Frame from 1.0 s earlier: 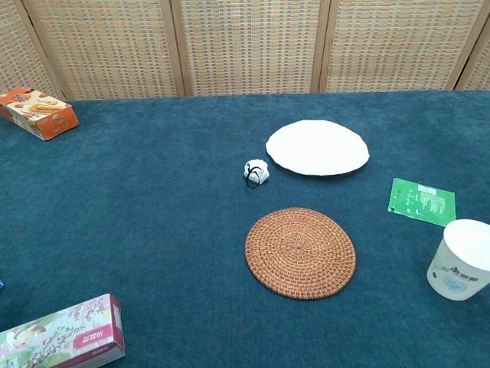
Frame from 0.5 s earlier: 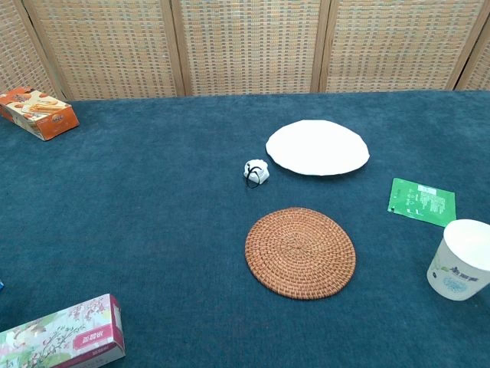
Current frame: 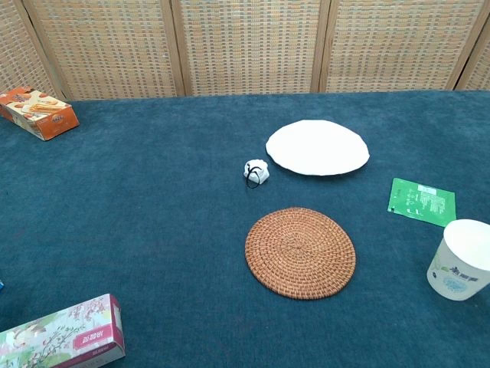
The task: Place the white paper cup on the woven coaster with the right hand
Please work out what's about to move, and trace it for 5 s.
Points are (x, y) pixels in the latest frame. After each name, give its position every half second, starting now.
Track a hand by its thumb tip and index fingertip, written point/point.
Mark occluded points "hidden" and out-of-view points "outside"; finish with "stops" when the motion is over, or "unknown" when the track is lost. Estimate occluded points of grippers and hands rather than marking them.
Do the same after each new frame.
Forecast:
white paper cup: (462, 259) (462, 259) (462, 259) (462, 259) (462, 259) (463, 259) (461, 258) (449, 248) (377, 219) (318, 228) (312, 226)
five-fingered robot hand: outside outside (488, 230)/(451, 179) (488, 245)/(435, 190) (488, 262)/(447, 205) (488, 271)/(449, 212) (487, 278)/(447, 228) (469, 268)/(439, 224) (391, 235)/(363, 193) (329, 245)/(305, 204) (324, 243)/(299, 202)

